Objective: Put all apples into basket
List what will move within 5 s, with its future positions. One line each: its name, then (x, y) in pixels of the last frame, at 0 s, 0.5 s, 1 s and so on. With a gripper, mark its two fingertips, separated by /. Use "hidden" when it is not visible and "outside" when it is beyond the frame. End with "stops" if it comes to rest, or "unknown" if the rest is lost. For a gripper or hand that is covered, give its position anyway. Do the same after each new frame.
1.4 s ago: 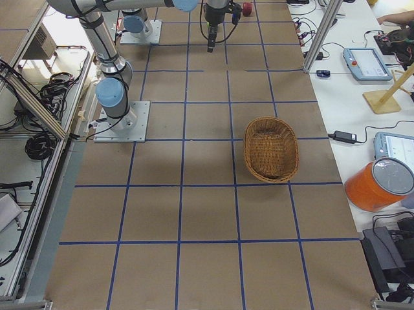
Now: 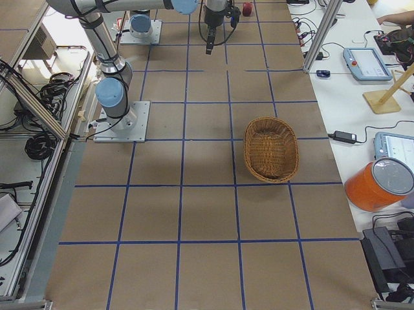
green apple: hidden hidden hidden (225, 58) (225, 61) (224, 64) (224, 64) (224, 64) (227, 64) (233, 65) (240, 65)
dark purple apple: hidden hidden hidden hidden hidden hidden hidden hidden (211, 9) (216, 10) (220, 12)
robot's left gripper: (214, 22)/(212, 29) (220, 22)/(222, 29) (227, 46)/(231, 51) (223, 61)/(228, 67) (231, 44)/(238, 50) (227, 13)/(229, 21) outside/(216, 1) outside/(211, 4) (212, 8)/(208, 15) (212, 11)/(209, 16) (219, 9)/(218, 14)
robot's right gripper: (210, 41)/(208, 54) (210, 41)/(209, 54) (211, 42)/(209, 55) (213, 47)/(211, 61) (226, 55)/(224, 69) (232, 51)/(234, 64) (225, 47)/(229, 59) (222, 51)/(227, 64) (221, 56)/(225, 68) (222, 59)/(226, 71) (229, 57)/(234, 68)

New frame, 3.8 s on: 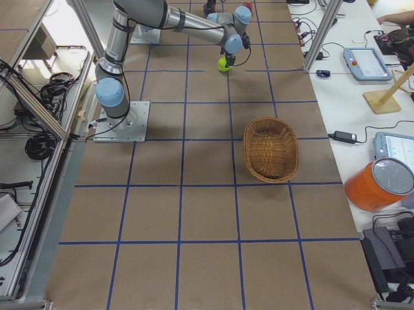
green apple: (224, 64) (231, 65) (237, 65) (244, 66) (258, 105) (271, 145) (272, 166) (272, 170) stops
dark purple apple: (209, 9) (214, 10) (219, 11) (223, 12) (225, 38) (227, 61) stops
robot's left gripper: (213, 5)/(209, 12) (212, 10)/(208, 16) (215, 9)/(212, 14) (226, 16)/(226, 21) (229, 45)/(232, 51) (226, 63)/(230, 69) (230, 47)/(236, 54) (246, 13)/(249, 19) outside/(248, 6) (246, 2)/(243, 9) (246, 7)/(244, 13)
robot's right gripper: (221, 55)/(225, 67) (221, 58)/(226, 70) (224, 59)/(229, 70) (244, 62)/(248, 74) (265, 100)/(269, 113) (270, 144)/(275, 157) (271, 161)/(275, 176) (272, 140)/(279, 155) (254, 75)/(260, 90) (232, 46)/(238, 58) (225, 50)/(232, 62)

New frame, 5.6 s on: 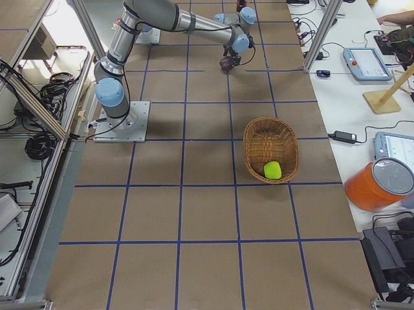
dark purple apple: (227, 63) (240, 74) (254, 85) (265, 100) (269, 131) (270, 140) (271, 150) (272, 154) stops
red apple: (241, 6) (234, 25) (227, 43) (222, 58) (222, 63) (222, 63) (222, 63) (222, 63) (222, 63) (222, 63) (228, 63)
robot's left gripper: (238, 7)/(237, 11) (226, 16)/(228, 21) (221, 37)/(224, 44) (219, 58)/(222, 64) (221, 54)/(225, 62) (223, 23)/(227, 31) outside/(217, 1) outside outside stops
robot's right gripper: (224, 56)/(230, 68) (225, 58)/(230, 68) (243, 67)/(247, 77) (267, 93)/(268, 104) (270, 126)/(272, 138) (272, 145)/(274, 158) (269, 122)/(272, 138) (251, 68)/(256, 82) (232, 50)/(237, 63) (222, 50)/(226, 62) (219, 54)/(222, 66)

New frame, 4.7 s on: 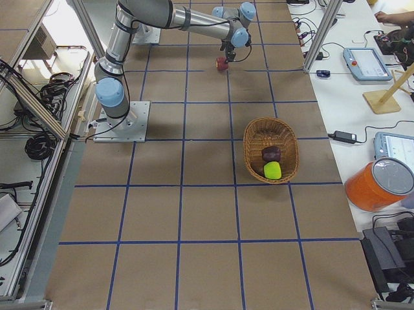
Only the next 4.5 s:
red apple: (222, 63) (230, 63) (238, 63) (248, 78) (261, 108) (268, 127) (267, 133) (267, 140) stops
robot's right gripper: (221, 51)/(225, 63) (218, 56)/(222, 67) (227, 56)/(230, 66) (251, 71)/(253, 81) (263, 107)/(265, 118) (265, 125)/(267, 136) (263, 129)/(267, 142) (257, 111)/(261, 126) (242, 69)/(244, 84) (221, 49)/(222, 63)

